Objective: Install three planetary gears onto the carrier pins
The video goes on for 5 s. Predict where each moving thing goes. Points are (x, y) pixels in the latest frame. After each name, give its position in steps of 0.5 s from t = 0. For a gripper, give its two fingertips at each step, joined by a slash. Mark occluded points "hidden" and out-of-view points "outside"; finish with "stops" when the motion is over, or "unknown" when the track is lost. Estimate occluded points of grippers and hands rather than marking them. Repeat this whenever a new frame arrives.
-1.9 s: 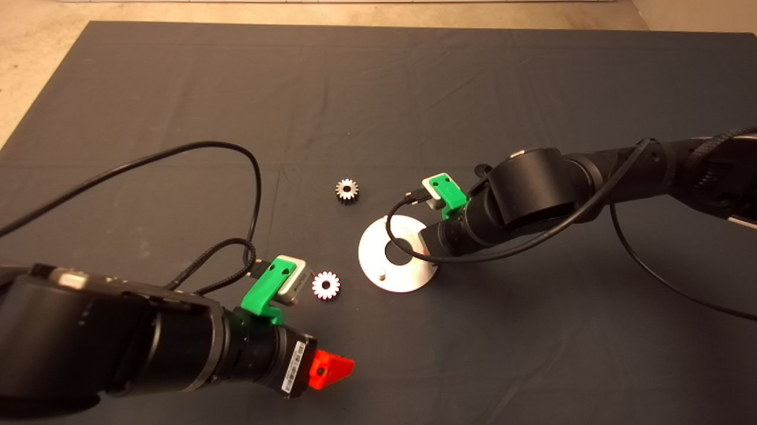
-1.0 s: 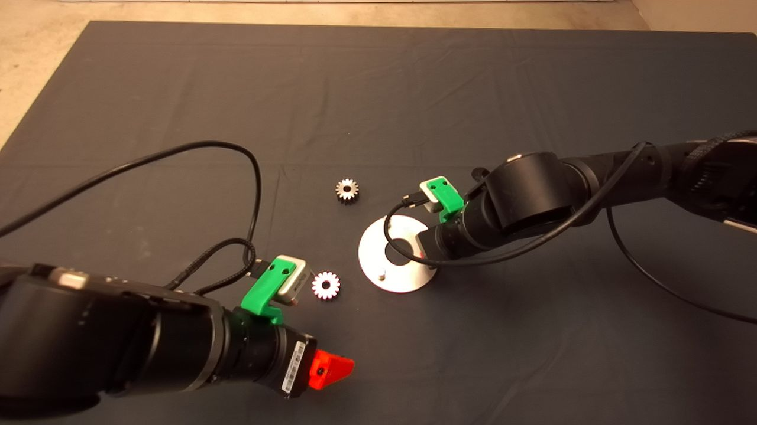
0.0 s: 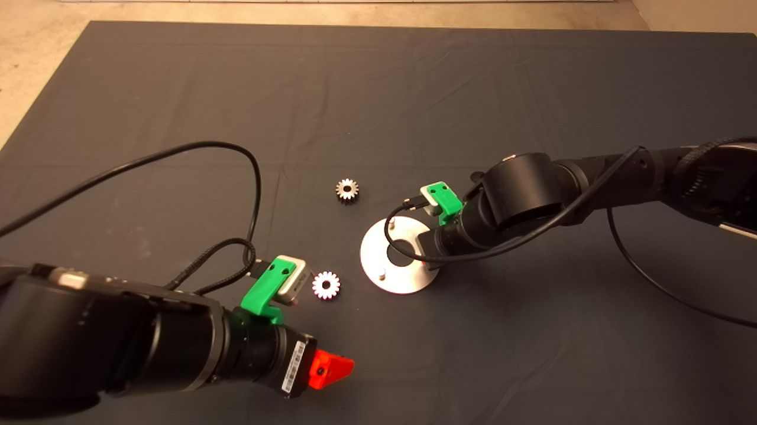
robot's left gripper: (287, 341)/(344, 364) (286, 341)/(343, 364) (286, 341)/(343, 364) (286, 341)/(343, 364) (286, 341)/(343, 364) (287, 341)/(343, 364) (287, 341)/(343, 364) (289, 348)/(346, 373) (282, 344)/(337, 380) (282, 319)/(333, 352) (304, 285)/(348, 320)
robot's right gripper: (428, 258)/(444, 253) (428, 258)/(444, 252) (427, 256)/(445, 250) (426, 256)/(448, 249) (423, 257)/(452, 248) (417, 267)/(452, 254) (430, 241)/(471, 226) (486, 281)/(530, 266) (490, 307)/(536, 290) (502, 308)/(548, 290) (509, 310)/(556, 292)

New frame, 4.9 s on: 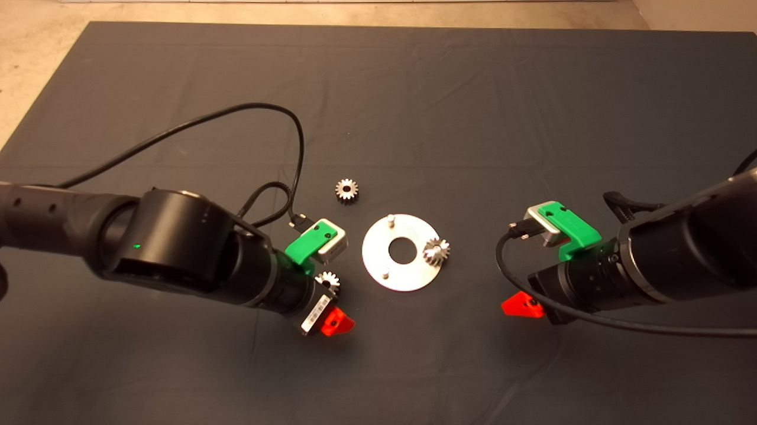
robot's left gripper: (301, 287)/(346, 322) (310, 273)/(351, 309) (310, 289)/(350, 325) (311, 292)/(349, 330) (311, 289)/(347, 328) (308, 279)/(344, 317) (314, 277)/(347, 314) (316, 277)/(345, 310) (319, 272)/(347, 304) (319, 266)/(345, 296) (314, 267)/(337, 296)
robot's right gripper: (509, 310)/(556, 292) (510, 309)/(558, 292) (511, 309)/(558, 291) (511, 309)/(558, 291) (511, 312)/(558, 293) (511, 313)/(559, 294) (509, 314)/(556, 295) (509, 314)/(555, 295) (507, 315)/(554, 296) (501, 319)/(546, 300) (503, 325)/(548, 306)

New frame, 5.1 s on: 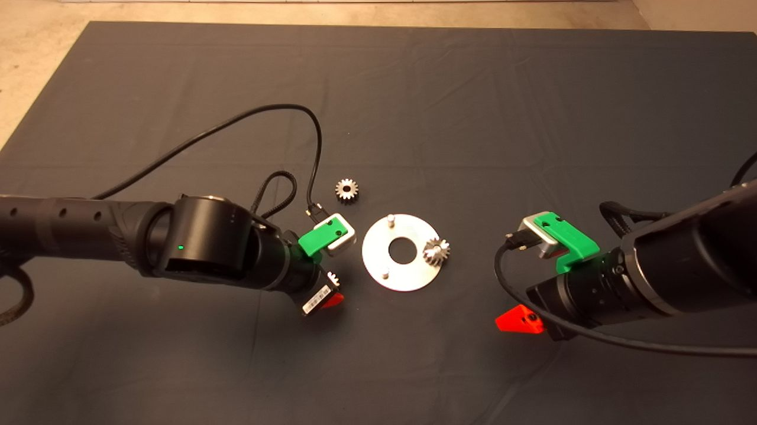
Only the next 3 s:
robot's left gripper: (314, 267)/(337, 295) (316, 274)/(337, 301) (317, 272)/(339, 299) (318, 272)/(339, 298) (318, 280)/(338, 305) stops

